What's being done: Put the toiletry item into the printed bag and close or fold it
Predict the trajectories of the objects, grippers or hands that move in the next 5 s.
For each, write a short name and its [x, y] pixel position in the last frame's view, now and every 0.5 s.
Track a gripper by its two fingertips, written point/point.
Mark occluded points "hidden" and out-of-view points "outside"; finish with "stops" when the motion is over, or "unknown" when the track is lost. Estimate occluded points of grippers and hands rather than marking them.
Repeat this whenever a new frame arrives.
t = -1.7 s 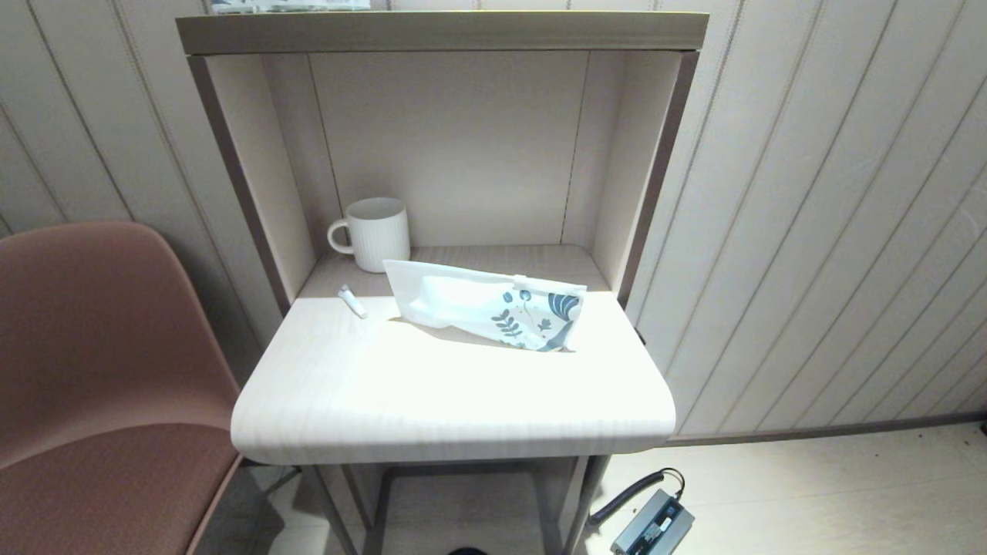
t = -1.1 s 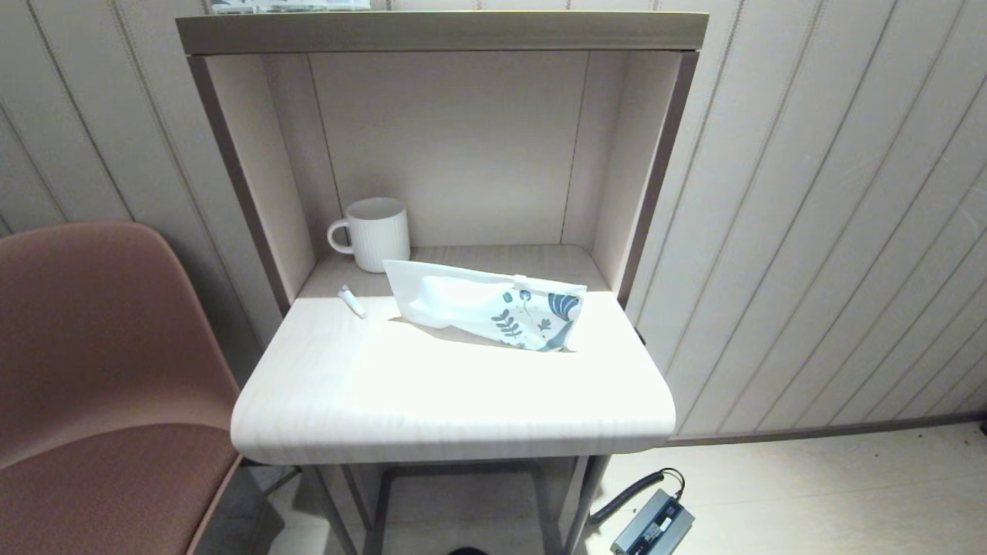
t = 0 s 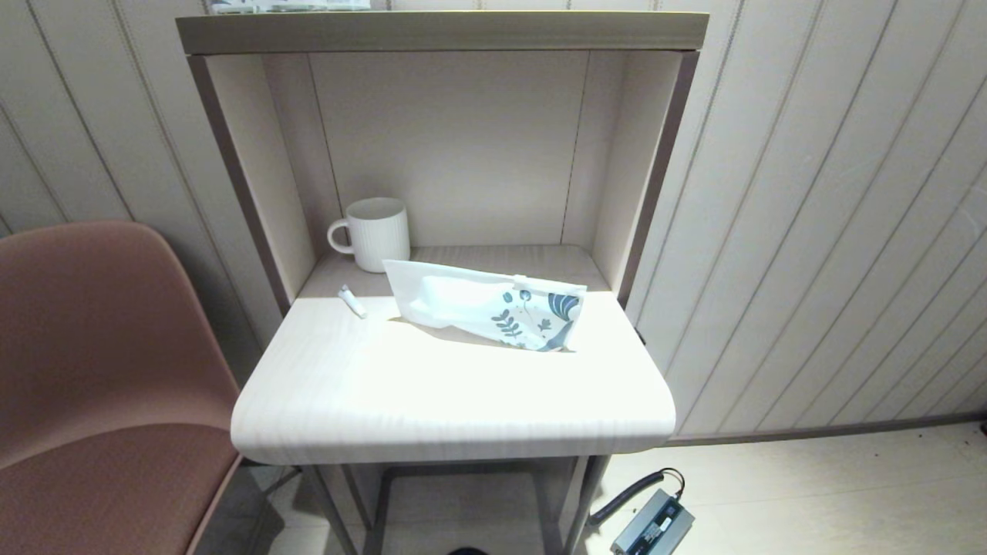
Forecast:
white zip bag with blue leaf print: [486, 305] [486, 305] [486, 305] [486, 305] [486, 305] [486, 305] [486, 305] [486, 303] [487, 298] [492, 294] [561, 305]
robot's right gripper: outside outside outside [759, 359]/[777, 350] [658, 333]/[697, 314] [574, 326]/[618, 295] [530, 327]/[575, 294] [519, 328]/[564, 293] [530, 319]/[551, 301] [536, 315]/[537, 313] [581, 302]/[582, 300]

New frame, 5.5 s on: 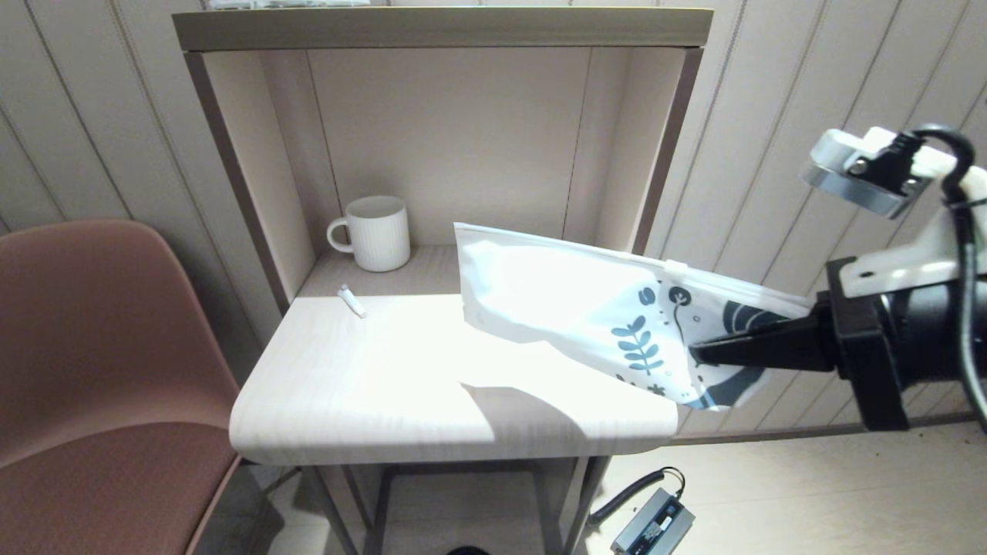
white zip bag with blue leaf print: [625, 316] [601, 383] [526, 381] [470, 350] [452, 359] [450, 357] [449, 352] [446, 352] [441, 370] [444, 376] [462, 368]
robot's left gripper: outside outside [130, 274]/[121, 279] [380, 190]/[351, 200] [451, 238]/[462, 289] [477, 280]/[492, 354] [494, 282]/[516, 360] [500, 301]/[510, 336] [498, 326]/[499, 329] [490, 339]/[491, 343] [482, 355]/[483, 358]
robot's right gripper: [690, 348]/[691, 345] [690, 410]/[690, 406] [610, 384]/[611, 380] [551, 357]/[552, 354] [534, 366]/[535, 363] [532, 365]/[533, 362] [526, 357]/[527, 354] [525, 355]/[526, 352] [524, 351]/[525, 348] [538, 337]/[539, 334] [562, 319]/[563, 317]

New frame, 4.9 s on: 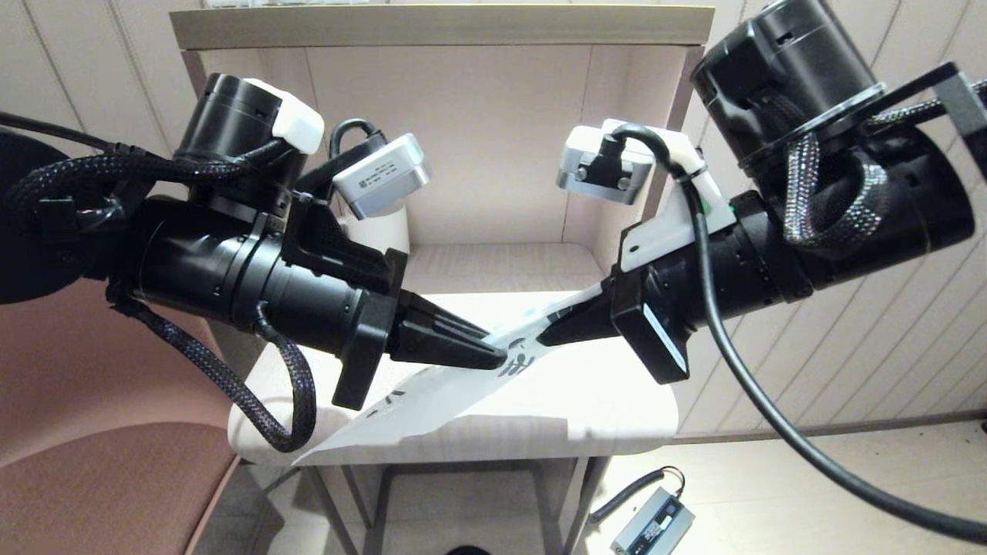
white zip bag with blue leaf print: [450, 375] [494, 350] [511, 341] [527, 333] [539, 326] [541, 323] [543, 321] [539, 320] [533, 313] stops
robot's left gripper: [485, 350]/[486, 354] [463, 361]/[464, 365] [445, 368]/[446, 372] [431, 376]/[432, 380] [423, 382]/[423, 387] [428, 374]/[428, 378] [422, 371]/[423, 375] [424, 352]/[430, 391] [418, 339]/[422, 405] [421, 325]/[428, 396] [427, 322]/[436, 393]
robot's right gripper: [555, 325]/[556, 322] [584, 309]/[585, 306] [604, 307]/[605, 304] [624, 295]/[625, 292] [637, 283]/[638, 280] [644, 279]/[645, 276] [640, 284]/[640, 281] [628, 292]/[629, 289] [623, 294]/[624, 291] stops

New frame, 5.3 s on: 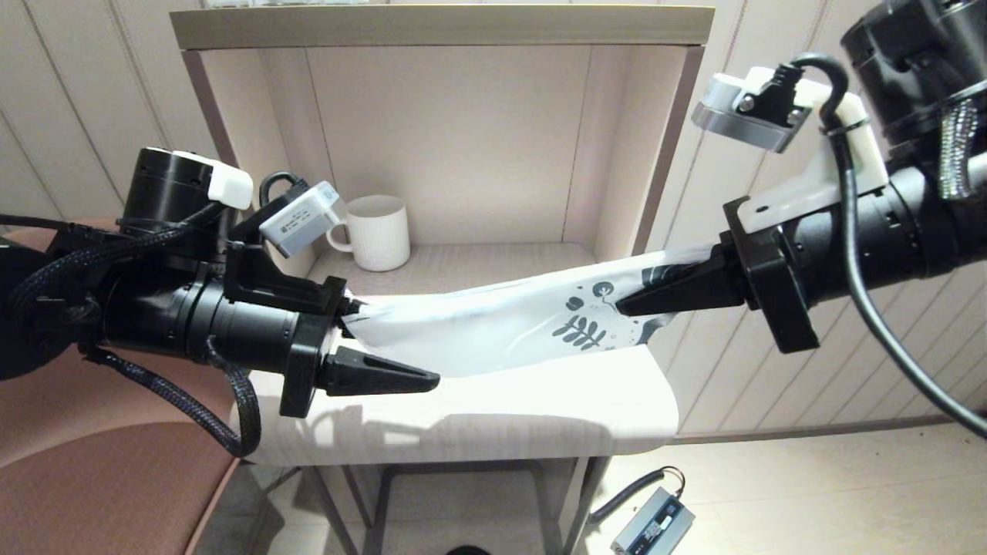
white zip bag with blue leaf print: [526, 316] [523, 321] [512, 327] [499, 335] [505, 339] [513, 336] [514, 329] [501, 327] [386, 288] [293, 274] [236, 281]
robot's left gripper: [429, 334]/[434, 374] [432, 351]/[432, 353] [436, 353]/[436, 354] [441, 355]/[441, 357] [439, 361]/[439, 362] [439, 359]/[440, 361] [439, 360]/[439, 362] [422, 352]/[422, 354] [338, 317]/[338, 318] [228, 333]/[228, 334] [184, 339]/[185, 340]
robot's right gripper: [623, 303]/[624, 300] [620, 307]/[621, 305] [588, 313]/[588, 311] [553, 336]/[553, 333] [578, 337]/[579, 334] [586, 341]/[587, 338] [572, 350]/[583, 310] [613, 358]/[627, 295] [655, 356]/[667, 294] [635, 316]/[636, 314] [530, 273]/[532, 272]

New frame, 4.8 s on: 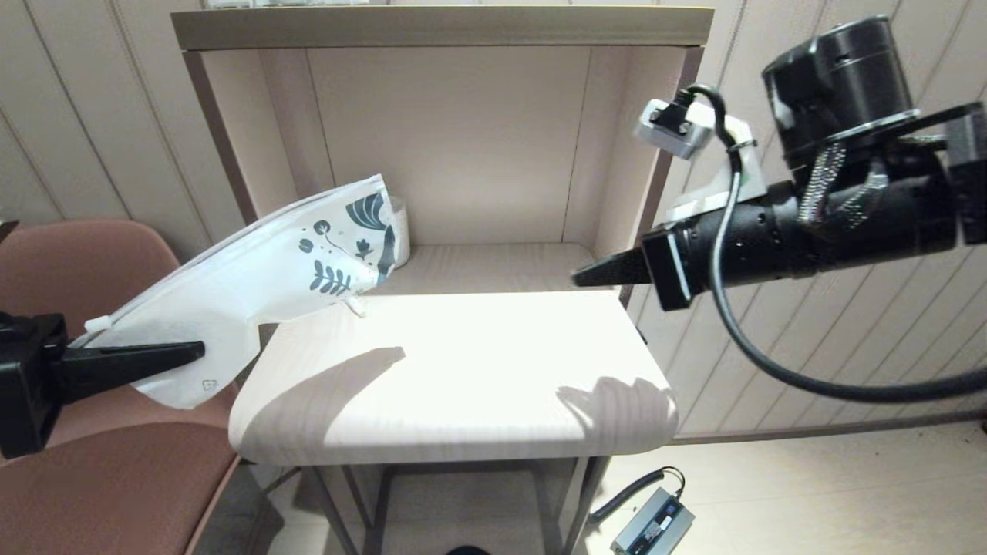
white zip bag with blue leaf print: [253, 284] [212, 276] [194, 274] [185, 277] [184, 283] [184, 284] [188, 297] [196, 318] [216, 342] stops
robot's left gripper: [199, 342]/[200, 343] [167, 336]/[167, 337] [149, 339]/[150, 340] [138, 344]/[138, 345] [141, 349]/[142, 350] [140, 350]/[141, 351] [141, 357]/[142, 358] [157, 390]/[157, 391] [169, 408]/[170, 409] stops
robot's right gripper: [576, 277]/[577, 276] [457, 284]/[460, 283] [399, 321]/[408, 316] [375, 330]/[377, 329] [373, 332]/[375, 330] [359, 334]/[387, 318] [339, 351]/[385, 323] [344, 361]/[393, 330] [358, 352]/[407, 323] [369, 347]/[418, 320] [397, 327]/[445, 304]

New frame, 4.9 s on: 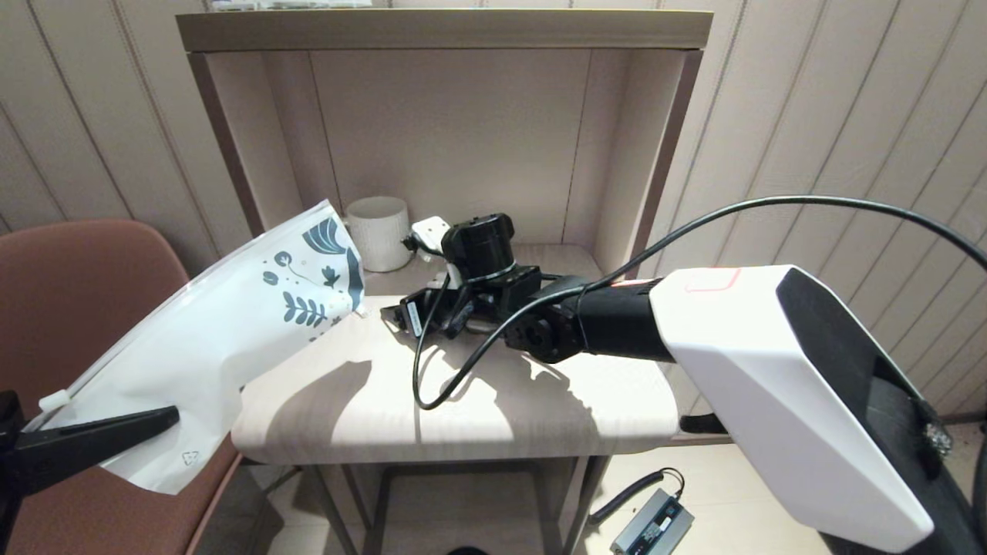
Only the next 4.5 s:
white zip bag with blue leaf print: [214, 344] [218, 331] [271, 305] [342, 316] [412, 326] [478, 336] [482, 340] [486, 343] [492, 340] [495, 340]
robot's left gripper: [173, 404]/[173, 405] [174, 389]/[175, 390] [225, 358]/[225, 359] [283, 312]/[283, 312] [348, 325]/[347, 326] [394, 385]/[393, 386] [405, 388]/[405, 390] [410, 391]/[409, 393] stops
robot's right gripper: [395, 329]/[443, 306] [406, 318]/[458, 294] [477, 266]/[542, 242] [651, 249]/[686, 234] [742, 262]/[745, 259] [699, 278]/[703, 256] [635, 302]/[642, 266] [586, 305]/[596, 272] [586, 312]/[591, 277] [593, 322]/[592, 285]

